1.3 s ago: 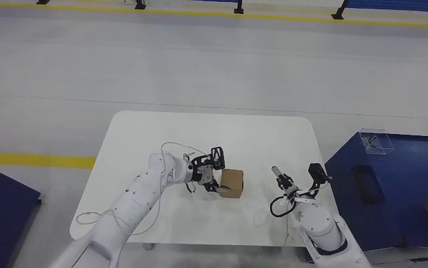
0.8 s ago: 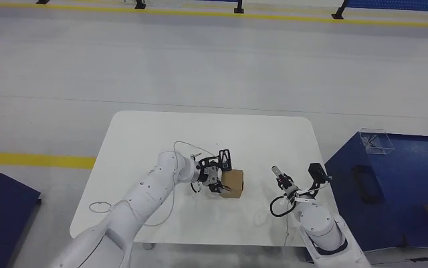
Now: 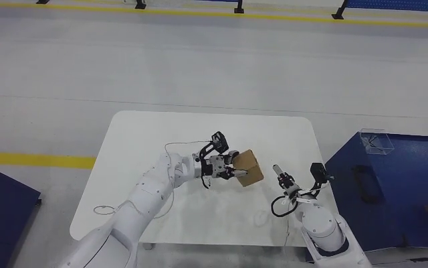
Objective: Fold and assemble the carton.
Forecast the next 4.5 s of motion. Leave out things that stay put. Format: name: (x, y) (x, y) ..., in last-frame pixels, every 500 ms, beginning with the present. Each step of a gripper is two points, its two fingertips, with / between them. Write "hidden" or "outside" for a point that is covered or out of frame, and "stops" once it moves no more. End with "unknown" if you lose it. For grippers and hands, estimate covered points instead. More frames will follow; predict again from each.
brown cardboard carton: (248, 168) (244, 160) (239, 167) (224, 166) stops
robot's left gripper: (240, 157)/(247, 174) (234, 153)/(243, 162) (227, 164)/(237, 162) (209, 162)/(228, 156) (223, 134)/(244, 150) (231, 154)/(232, 154) (231, 152)/(231, 152) (232, 153)/(232, 153) (231, 153)/(232, 154) (238, 139)/(239, 141)

